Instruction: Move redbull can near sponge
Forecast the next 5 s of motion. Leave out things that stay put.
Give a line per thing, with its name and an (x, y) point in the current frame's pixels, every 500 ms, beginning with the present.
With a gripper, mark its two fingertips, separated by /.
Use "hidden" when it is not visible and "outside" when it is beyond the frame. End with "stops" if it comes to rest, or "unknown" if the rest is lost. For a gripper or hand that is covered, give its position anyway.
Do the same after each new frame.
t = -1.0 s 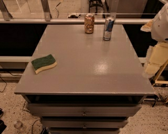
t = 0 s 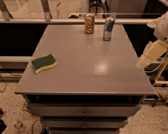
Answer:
blue and silver Red Bull can: (108, 29) (108, 29) (108, 29) (108, 29) (108, 29) (108, 29) (108, 29) (108, 29) (108, 29) (106, 30) (104, 30)
robot gripper: (139, 65)/(148, 25) (128, 55)/(144, 21) (122, 45)/(143, 13) (117, 39)/(141, 9) (109, 34)/(133, 10) (106, 32)/(129, 13) (103, 31)/(124, 15) (102, 31)/(120, 18) (100, 31)/(115, 21) (100, 29)/(110, 24) (100, 28)/(107, 24)

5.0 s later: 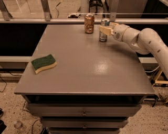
blue and silver Red Bull can: (104, 30) (103, 30) (102, 28) (100, 27) (95, 31) (91, 35) (80, 44) (69, 53) (62, 57) (62, 59) (62, 59)
robot gripper: (100, 28)/(107, 24) (98, 28)/(106, 24) (97, 26)/(106, 21) (95, 25)/(104, 19) (90, 29)/(100, 23) (84, 34)/(95, 26) (73, 43)/(84, 35) (61, 52)/(73, 43) (55, 58)/(66, 48) (54, 58)/(65, 49) (54, 59)/(65, 49)

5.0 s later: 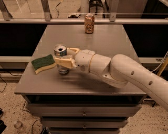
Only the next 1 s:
robot gripper: (54, 59)/(65, 49) (54, 58)/(65, 48) (53, 58)/(65, 46)

